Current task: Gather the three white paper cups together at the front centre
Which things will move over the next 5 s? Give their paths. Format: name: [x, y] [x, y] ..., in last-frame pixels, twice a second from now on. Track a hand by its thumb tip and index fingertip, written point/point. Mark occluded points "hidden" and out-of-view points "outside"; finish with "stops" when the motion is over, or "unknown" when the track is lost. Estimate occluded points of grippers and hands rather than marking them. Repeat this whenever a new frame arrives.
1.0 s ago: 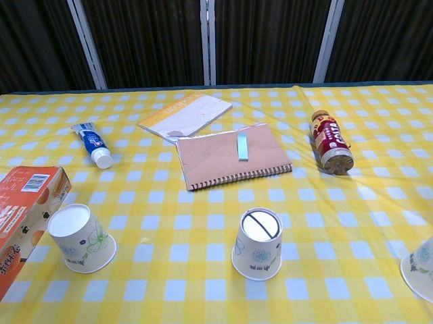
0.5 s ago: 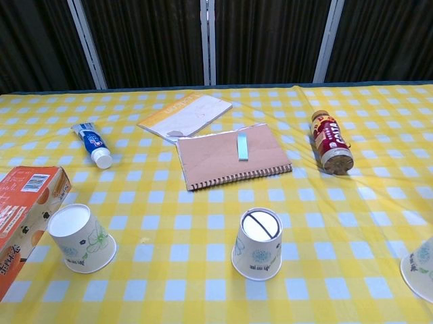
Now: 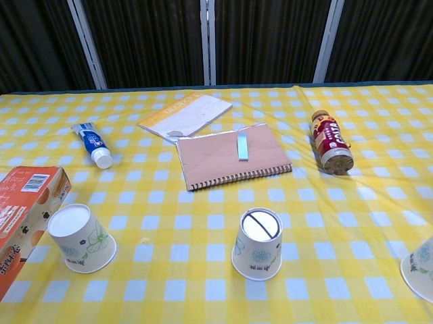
white floral paper cup: [82, 239] [82, 239] [82, 239] [81, 235] [116, 215] [195, 225] [211, 241] stops
left robot hand: outside [0, 228]/[55, 169] [43, 241]/[97, 186] [55, 232]/[91, 201] [87, 212]/[124, 178] [172, 221]/[206, 190] [195, 244]/[241, 191] [112, 215]/[160, 134] outside outside outside

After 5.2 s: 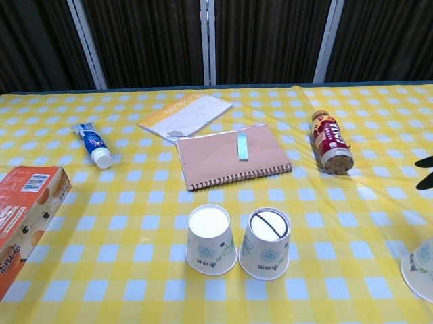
white floral paper cup: [432, 269] [432, 269] [432, 270] [424, 233] [360, 167] [309, 165] [266, 179] [262, 194] [256, 197] [253, 202] [244, 200]
right robot hand: [432, 243]/[417, 188] [432, 258]/[432, 206] [432, 268]/[432, 230] [432, 236]/[426, 198] [393, 169]/[358, 128] [345, 165]/[306, 125] [297, 179]/[260, 139] [290, 195]/[256, 155] [282, 198]/[250, 159] [280, 204]/[245, 165] [281, 197]/[236, 143]

